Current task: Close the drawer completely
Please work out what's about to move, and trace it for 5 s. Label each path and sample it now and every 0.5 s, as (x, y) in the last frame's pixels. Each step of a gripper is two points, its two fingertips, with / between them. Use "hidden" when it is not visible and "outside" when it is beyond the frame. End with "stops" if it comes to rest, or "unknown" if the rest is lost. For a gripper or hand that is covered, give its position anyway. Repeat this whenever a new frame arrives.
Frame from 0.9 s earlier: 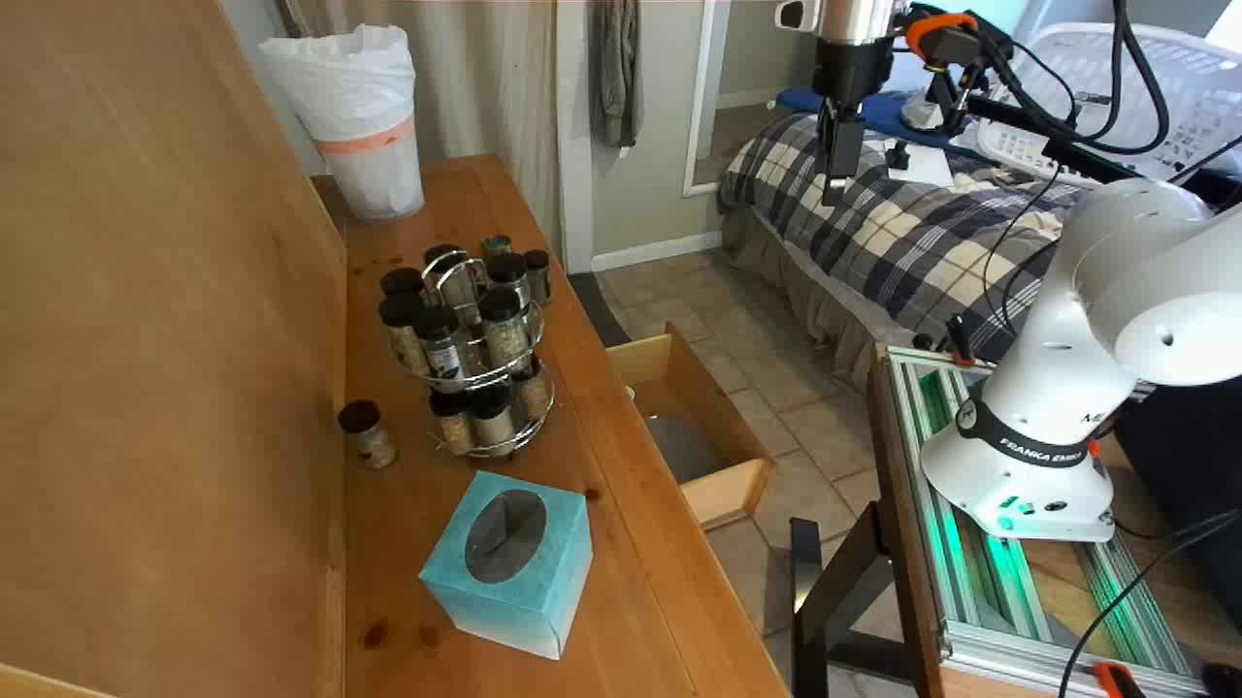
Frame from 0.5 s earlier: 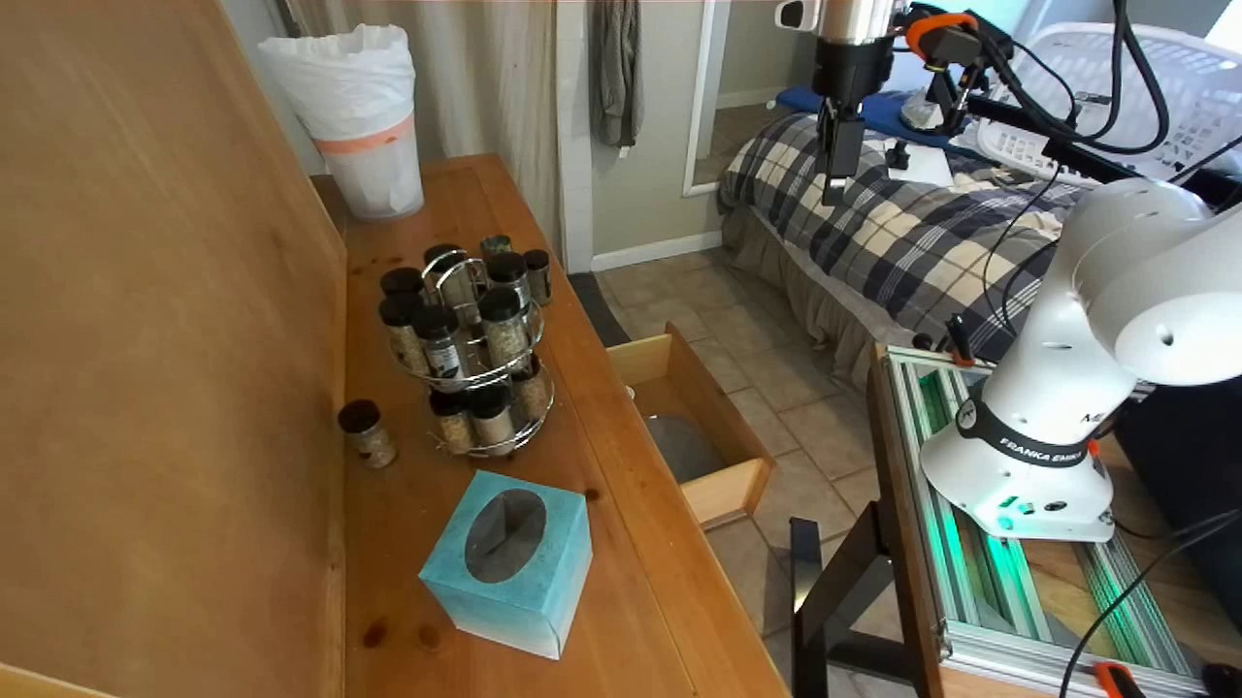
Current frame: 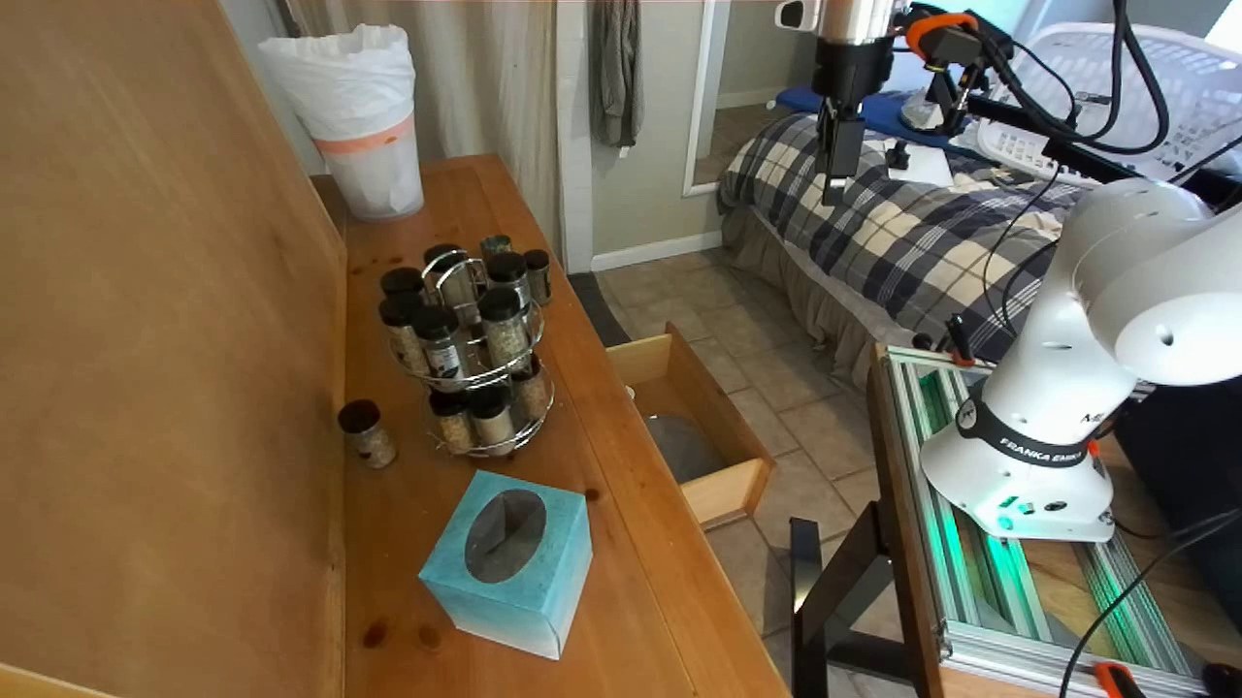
gripper: (824, 171)/(830, 200) (820, 202)/(840, 232) (807, 232)/(837, 264) (780, 231)/(804, 263) (772, 249)/(794, 280) (771, 252)/(793, 283) (742, 289)/(764, 322) (743, 345)/(760, 380) (750, 394)/(770, 430) (744, 392)/(764, 428) (739, 378)/(758, 414)

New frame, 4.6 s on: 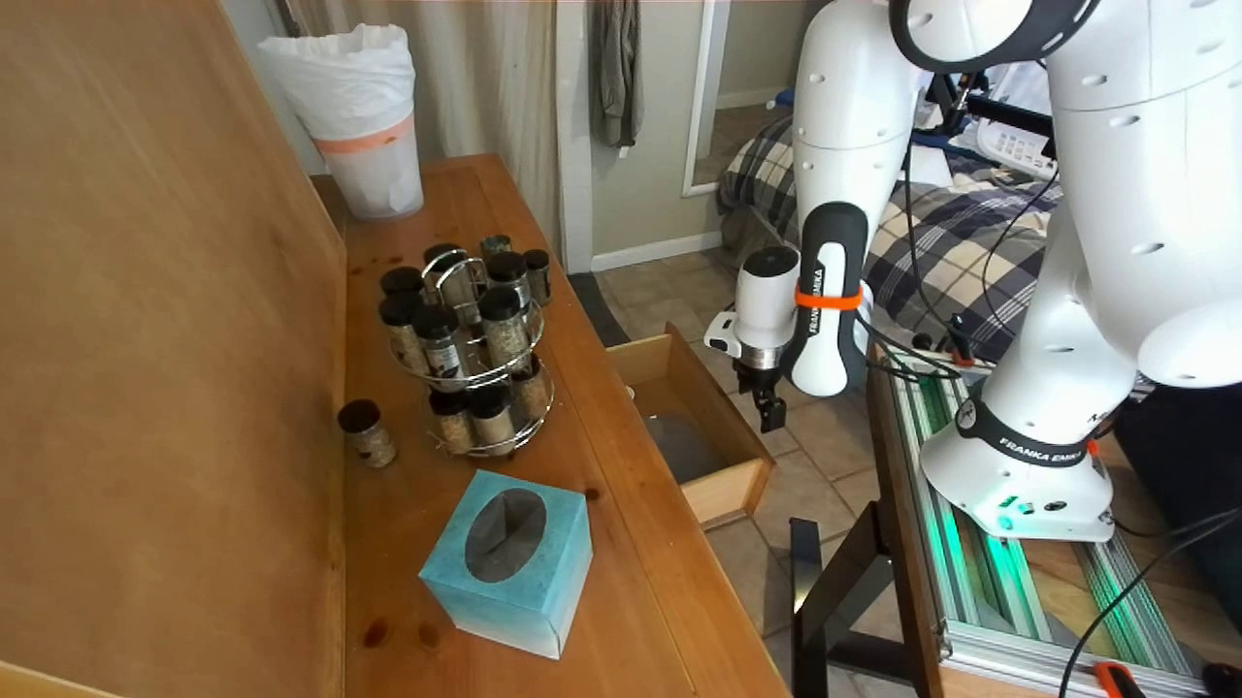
wooden drawer: (668, 430) (668, 430) (668, 430) (666, 430) (631, 440) hidden hidden hidden hidden hidden hidden
gripper: (744, 392)/(764, 428) (737, 374)/(756, 410) (719, 366)/(734, 403) (712, 379)/(725, 414) (674, 385)/(688, 421) (632, 396)/(647, 432) (596, 408)/(611, 444) (580, 418)/(595, 454) (598, 407)/(613, 439) (660, 391)/(674, 422) (719, 376)/(729, 412)

